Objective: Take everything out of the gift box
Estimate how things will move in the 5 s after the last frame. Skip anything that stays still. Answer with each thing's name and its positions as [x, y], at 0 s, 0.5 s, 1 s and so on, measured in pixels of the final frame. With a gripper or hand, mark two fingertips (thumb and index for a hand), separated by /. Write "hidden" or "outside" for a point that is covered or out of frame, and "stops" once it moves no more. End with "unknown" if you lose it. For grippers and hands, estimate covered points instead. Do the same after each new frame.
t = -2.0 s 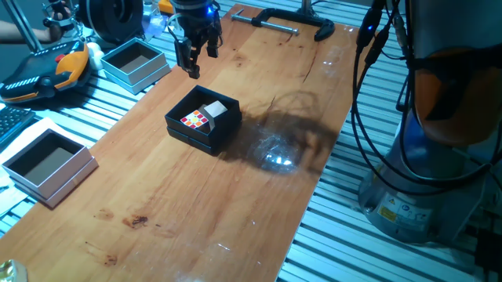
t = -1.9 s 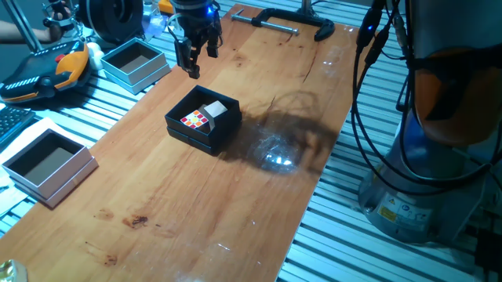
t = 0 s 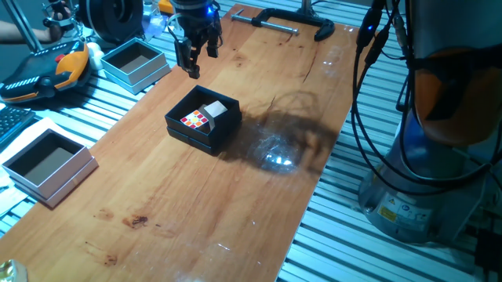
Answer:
human hand: [61, 17]/[60, 6] [61, 17]/[60, 6] [61, 17]/[60, 6] [61, 17]/[61, 6] [61, 17]/[61, 6] [62, 15]/[63, 5] [64, 12]/[66, 4] [58, 8]/[61, 1] [48, 5]/[53, 0] outside outside
gripper: [194, 76]/[213, 56] [194, 76]/[213, 56] [194, 76]/[213, 56] [200, 76]/[210, 61] [205, 73]/[207, 67] stops

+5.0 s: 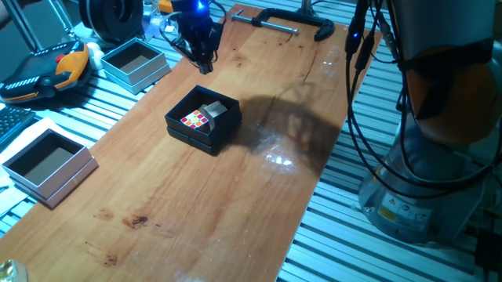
gripper: [206, 71]/[206, 71] [204, 72]/[206, 71] [195, 85]/[210, 77] [195, 93]/[214, 83] [200, 101]/[219, 92] [202, 106]/[220, 96] [205, 109]/[223, 100] [207, 112]/[224, 102] [208, 114]/[225, 104] [209, 116]/[226, 106] [210, 118]/[226, 108]

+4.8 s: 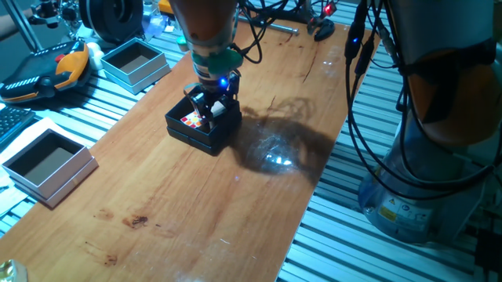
wooden cube: [216, 115] [216, 115] [217, 115] [217, 114] [215, 111] [210, 105] [203, 102] [203, 119] [204, 132] stops
small Rubik's cube: [195, 125] [195, 125] [195, 125] [195, 125] [195, 125] [195, 125] [195, 126] [189, 124] [184, 123] stops
gripper: [210, 117]/[226, 107] [210, 116]/[226, 106] [211, 117]/[228, 107] [212, 118]/[227, 109] [210, 115]/[224, 106] [205, 106]/[220, 97] [197, 102]/[213, 93] [192, 105]/[202, 100] [192, 106]/[201, 101] [192, 108]/[206, 100] [194, 112]/[207, 102]

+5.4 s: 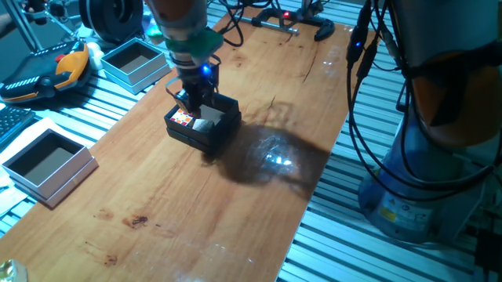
wooden cube: [204, 132] [204, 132] [204, 132] [204, 132] [204, 132] [205, 132] [206, 132] [207, 132] [206, 128] [204, 120] [203, 114]
gripper: [197, 116]/[209, 105] [199, 125]/[211, 109] [200, 127]/[212, 110] [202, 130]/[213, 113] [202, 134]/[213, 117] [203, 137]/[213, 119] [205, 135]/[216, 117] [206, 133]/[215, 117] [205, 133]/[213, 118] [204, 123]/[212, 109] [202, 114]/[212, 99]

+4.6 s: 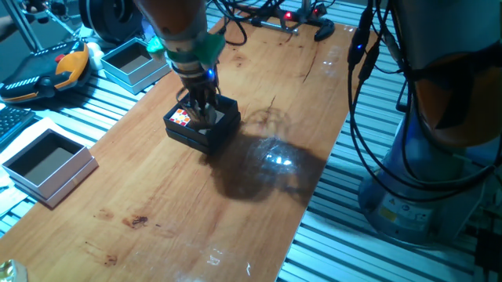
wooden cube: [204, 118] [202, 113] [199, 127] [202, 135] [202, 136] [204, 137] [205, 138] [205, 138] [205, 138] [205, 138] [201, 153]
gripper: [204, 121]/[212, 106] [201, 114]/[211, 99] [194, 127]/[207, 112] [195, 143]/[210, 130] [196, 144]/[211, 131] [198, 143]/[213, 130] [200, 144]/[214, 132] [199, 143]/[214, 131] [199, 143]/[214, 130] [199, 143]/[214, 130] [195, 159]/[212, 145]

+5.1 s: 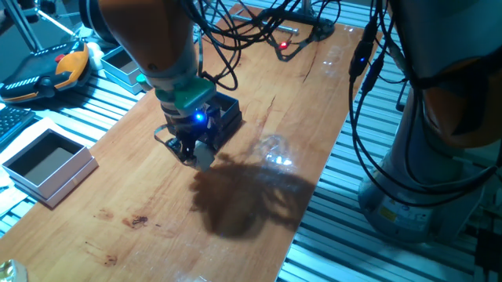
wooden cube: [200, 156] [204, 165] [213, 176] stops
gripper: [195, 161]/[211, 148] [193, 167]/[210, 153] [187, 167]/[211, 148] [179, 145]/[204, 125] [180, 124]/[204, 105] [181, 114]/[205, 98] [182, 116]/[205, 100] [183, 119]/[205, 103] [186, 119]/[206, 103] [190, 117]/[208, 99] [188, 114]/[205, 97]

